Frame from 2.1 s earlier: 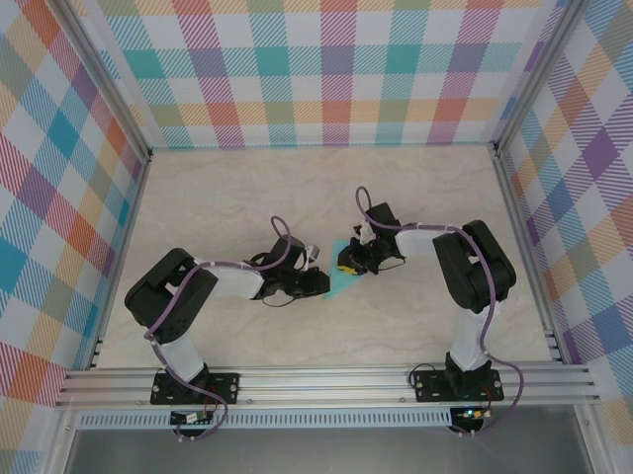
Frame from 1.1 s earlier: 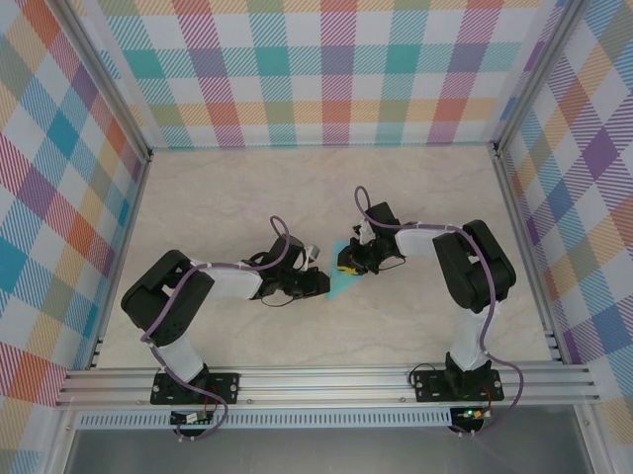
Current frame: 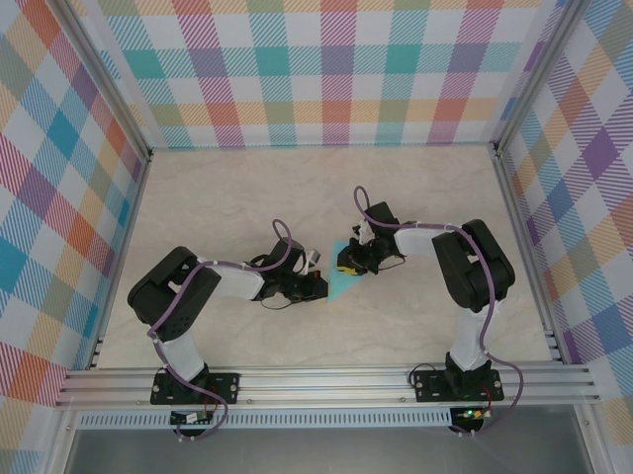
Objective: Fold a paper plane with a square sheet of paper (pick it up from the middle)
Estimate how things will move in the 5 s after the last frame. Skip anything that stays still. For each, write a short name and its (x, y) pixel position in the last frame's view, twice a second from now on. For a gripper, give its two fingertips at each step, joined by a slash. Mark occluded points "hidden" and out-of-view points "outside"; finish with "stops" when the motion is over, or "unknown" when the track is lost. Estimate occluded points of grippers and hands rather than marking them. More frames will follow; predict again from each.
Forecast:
robot's left gripper: (328, 294)/(328, 294) (328, 294)/(328, 294) (328, 294)/(328, 294) (328, 294)/(328, 294) (328, 294)/(328, 294) (328, 294)/(328, 294) (323, 291)/(324, 291) (327, 282)/(331, 281) (329, 296)/(331, 295) (323, 302)/(326, 301) (331, 281)/(334, 279)

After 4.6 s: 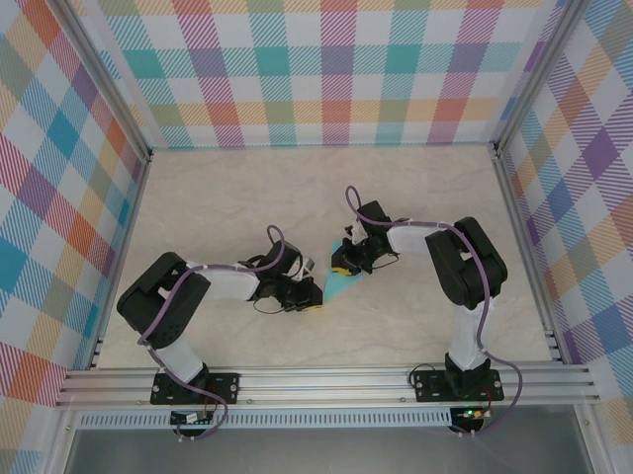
robot's left gripper: (321, 304)/(323, 303) (335, 279)/(338, 278) (331, 288)/(333, 287) stops
robot's right gripper: (332, 269)/(335, 271) (332, 269)/(335, 271) (332, 269)/(335, 270) (335, 256)/(336, 256) (335, 270)/(336, 271) (339, 266)/(340, 266) (345, 258)/(346, 259) (349, 252)/(351, 253) (353, 247)/(355, 248) (362, 238)/(364, 240) (347, 242)/(349, 243)

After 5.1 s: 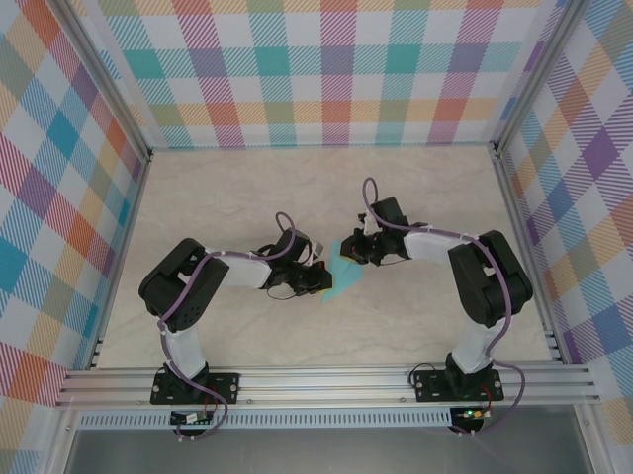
robot's right gripper: (340, 253)/(342, 254) (337, 273)/(338, 273) (353, 256)/(354, 257) (362, 241)/(363, 242) (348, 239)/(349, 239) (340, 267)/(341, 268) stops

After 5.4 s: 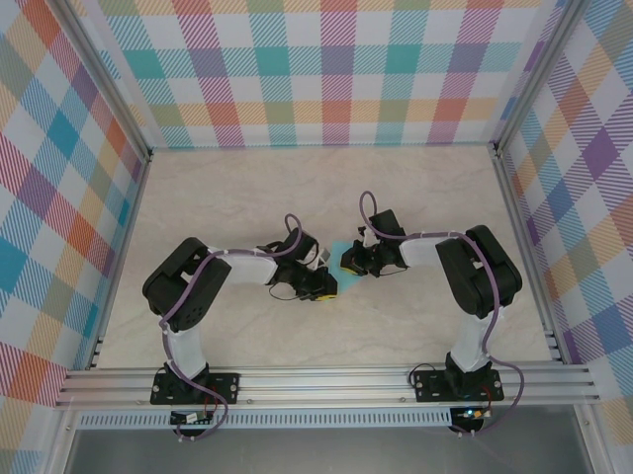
robot's left gripper: (334, 297)/(338, 296) (327, 306)/(330, 305) (337, 282)/(340, 281) (338, 287)/(341, 286) (321, 306)/(325, 305) (336, 272)/(340, 271) (334, 280)/(338, 279) stops
robot's right gripper: (340, 267)/(341, 268) (340, 267)/(341, 268) (340, 267)/(341, 268) (340, 267)/(341, 268) (340, 267)/(341, 268) (340, 265)/(343, 267) (352, 256)/(358, 259) (361, 268)/(369, 273) (356, 270)/(363, 274) (354, 269)/(361, 274) (348, 264)/(356, 270)

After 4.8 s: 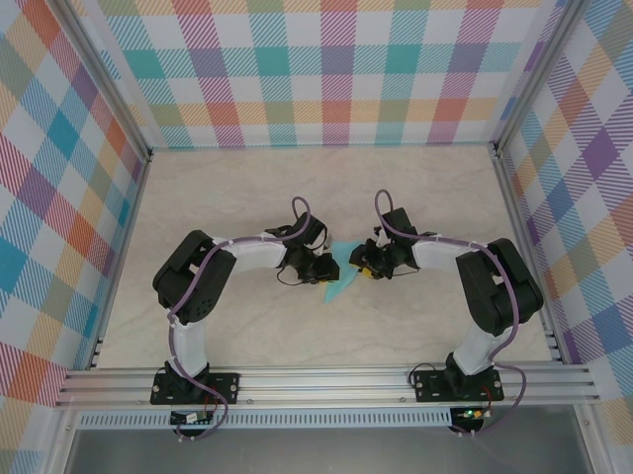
light blue folded paper: (343, 265) (343, 265) (343, 264) (343, 263) (358, 264) (368, 273) (352, 279) (339, 279) stops
robot's left gripper: (332, 280)/(337, 279) (332, 280)/(336, 279) (332, 279)/(336, 278) (329, 279)/(333, 277) (300, 260)/(307, 258) (258, 264)/(267, 260) (247, 269)/(256, 264) (250, 272)/(260, 267) (276, 277)/(285, 273) (299, 276)/(308, 272) (310, 281)/(320, 276)
robot's right gripper: (350, 264)/(358, 270) (345, 259)/(353, 265) (343, 258)/(348, 261) (343, 260)/(343, 260) (352, 247)/(354, 248) (378, 263)/(379, 263) (344, 274)/(347, 273) (317, 267)/(338, 264) (346, 271)/(351, 273) (350, 274)/(354, 276) (350, 275)/(354, 277)

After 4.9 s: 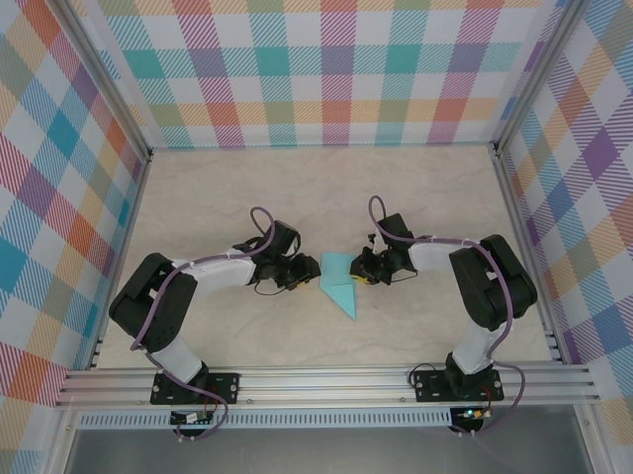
robot's left gripper: (308, 280)/(318, 275) (318, 281)/(327, 275) (318, 285)/(327, 279) (320, 286)/(329, 280) (325, 281)/(330, 278) (325, 279)/(327, 278) (325, 280)/(326, 279) (325, 281)/(331, 277) (329, 278)/(329, 278) (325, 273)/(325, 273) (323, 275)/(323, 275)
robot's right gripper: (351, 275)/(354, 276) (350, 275)/(353, 277) (350, 275)/(353, 277) (350, 275)/(353, 277) (350, 275)/(353, 277) (355, 268)/(357, 269) (348, 286)/(349, 287) (350, 290)/(351, 291) (349, 290)/(351, 291) (339, 289)/(347, 289) (332, 304)/(346, 297)

